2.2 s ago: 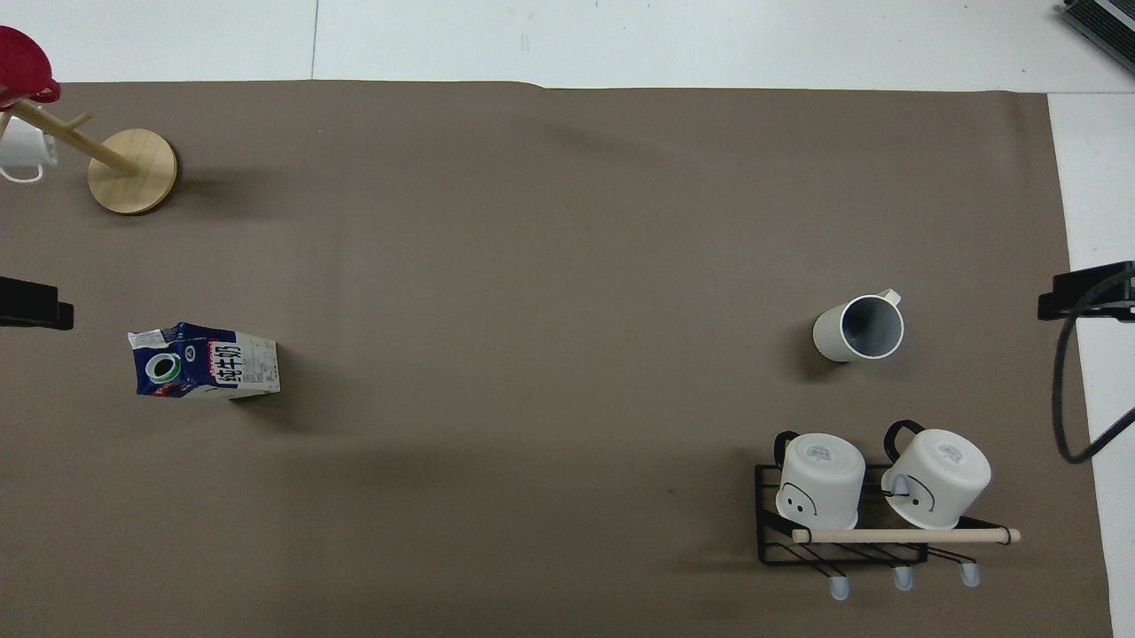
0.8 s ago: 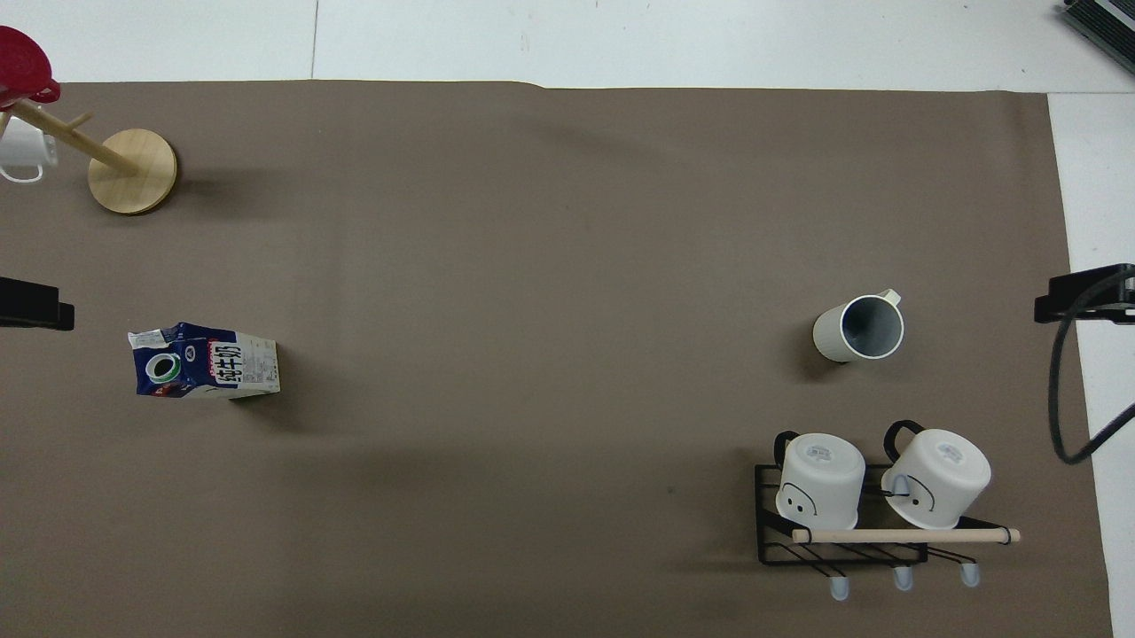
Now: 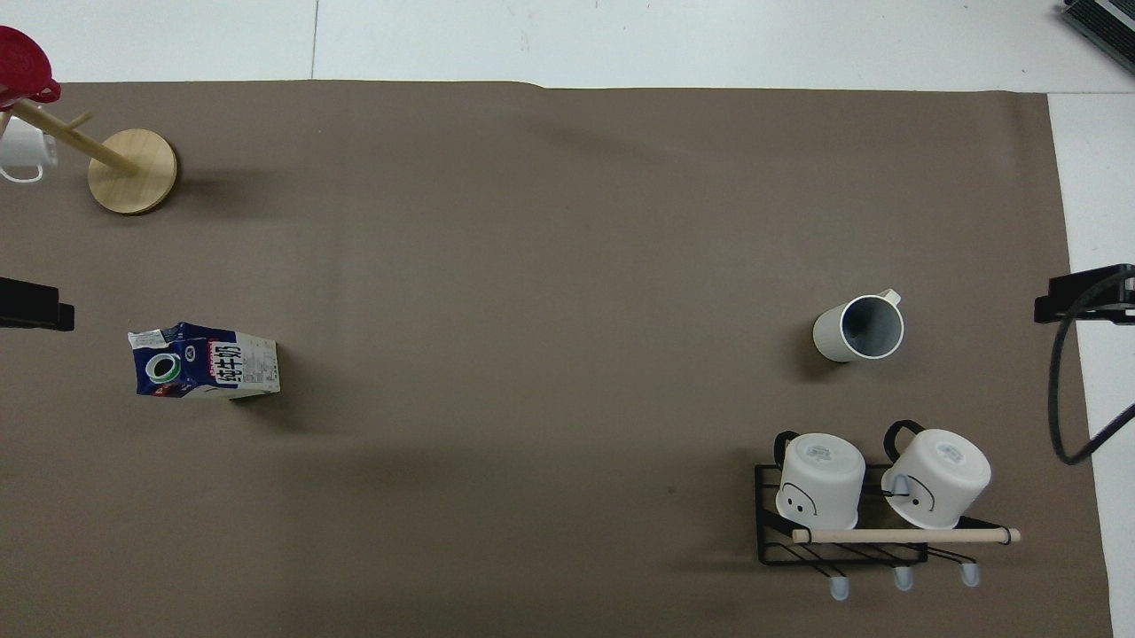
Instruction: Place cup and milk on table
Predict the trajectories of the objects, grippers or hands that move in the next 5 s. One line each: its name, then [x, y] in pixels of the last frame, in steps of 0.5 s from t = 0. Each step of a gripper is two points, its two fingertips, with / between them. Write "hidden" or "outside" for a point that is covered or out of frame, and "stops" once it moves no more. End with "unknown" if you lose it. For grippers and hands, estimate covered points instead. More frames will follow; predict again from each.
robot's right gripper: outside/[1045, 309] outside/[1045, 309] outside/[1046, 308] outside/[1043, 309] outside/[1043, 310] outside/[1042, 310] outside/[1042, 310] outside/[1042, 310] outside/[1042, 310] outside/[1042, 310] [1127, 317]/[1025, 308]

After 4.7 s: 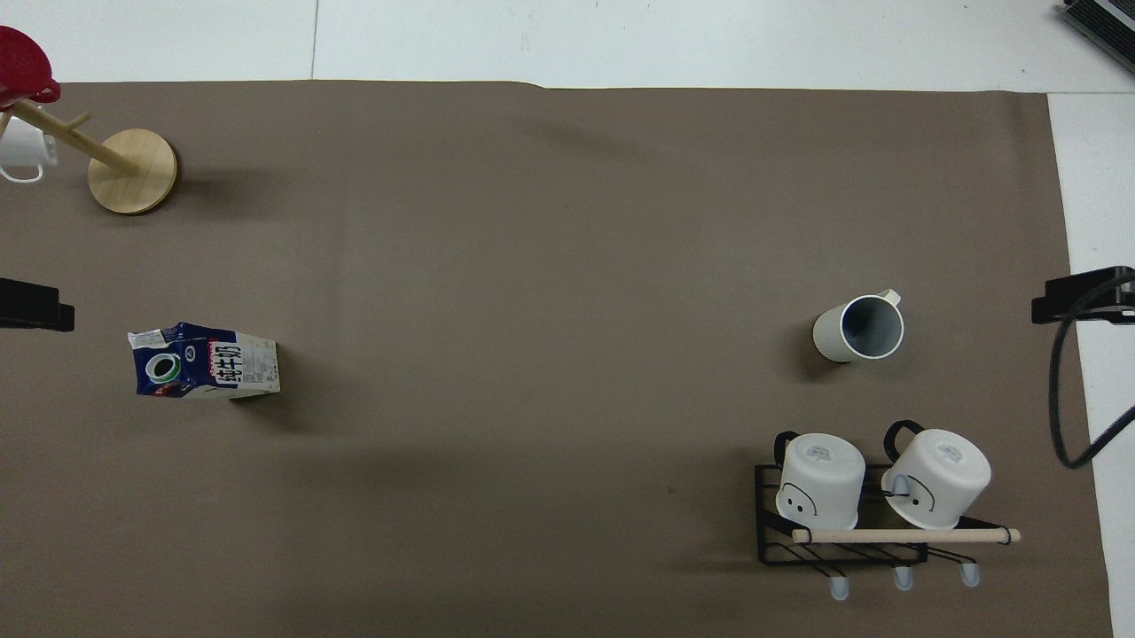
white cup with grey inside: [858, 328] [858, 328] [858, 328] [858, 328] [858, 328] [858, 328] [850, 312] [814, 291] [741, 295] hidden hidden
robot's right gripper: outside/[1042, 310] [1077, 312]/[981, 306] [923, 308]/[847, 310] [888, 313]/[819, 315] [866, 324]/[802, 326] [846, 325]/[810, 326] [823, 313]/[820, 313] [793, 277]/[790, 276] [717, 284]/[714, 283] [608, 320]/[605, 319] [565, 341]/[563, 340]

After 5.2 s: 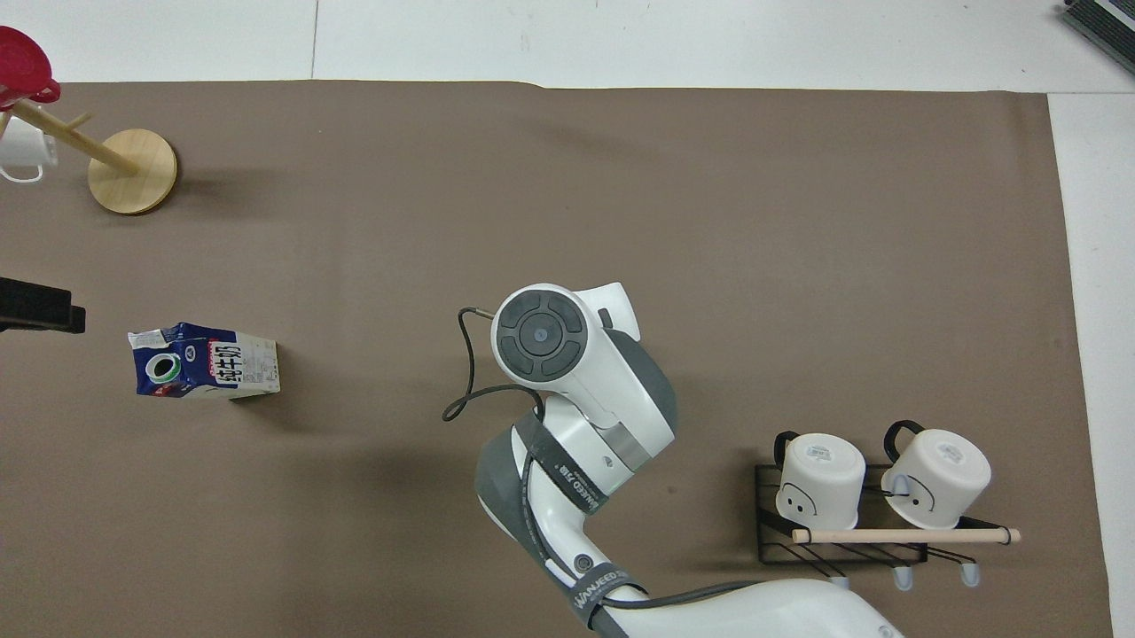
blue and white milk carton: [206, 362] [206, 362] [206, 362] [206, 362] [206, 362] [209, 358] [249, 335] [364, 338] [441, 332] [473, 338] [472, 343]
robot's left gripper: [69, 318]/outside [99, 326]/[0, 335] [137, 329]/[47, 337] [192, 333]/[113, 338] [204, 344]/[127, 349] [204, 347]/[157, 349] [231, 322]/[198, 326] [354, 322]/[323, 328] [438, 309]/[409, 315] [475, 310]/[446, 316] [475, 321]/[445, 326]
robot's right gripper: [558, 343]/[556, 342] [548, 340]/[546, 339] [547, 341]/[543, 339] [561, 348]/[529, 335] [575, 340]/[512, 314] [662, 312]/[585, 290] [815, 292]/[730, 279] [959, 277]/[866, 271] [1073, 293]/[976, 286] outside/[1032, 290] outside/[1061, 322]

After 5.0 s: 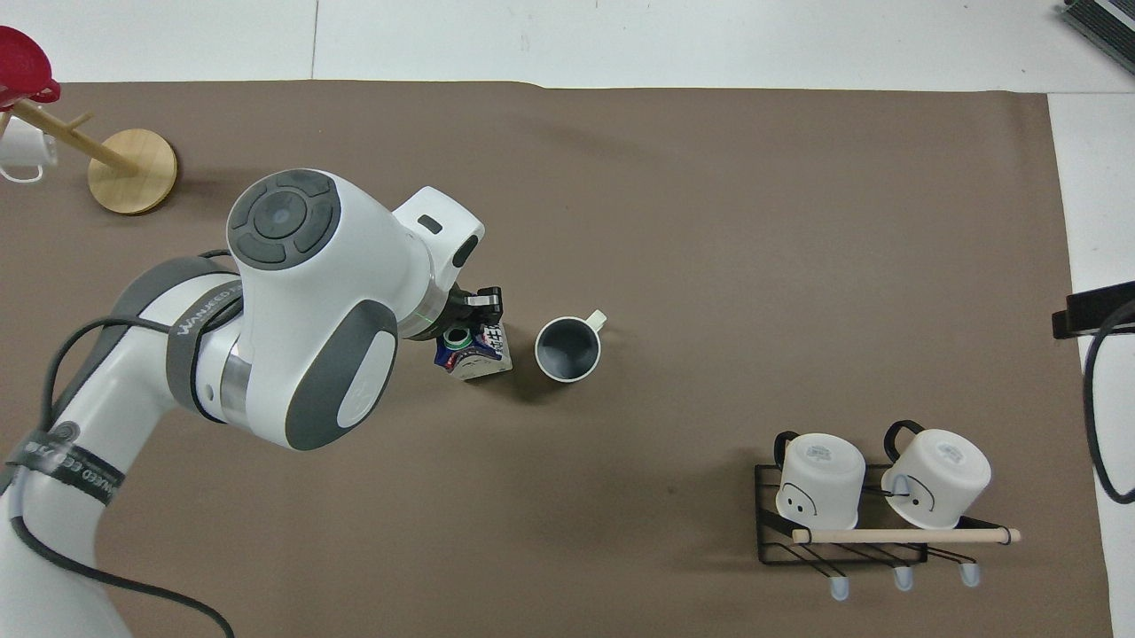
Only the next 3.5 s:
robot's left gripper: [475, 321]/[445, 326] [480, 319]/[438, 326] [467, 316]/[389, 327] [296, 310]/[199, 317] [122, 300]/[11, 306] [86, 302]/outside [74, 306]/outside [85, 309]/outside

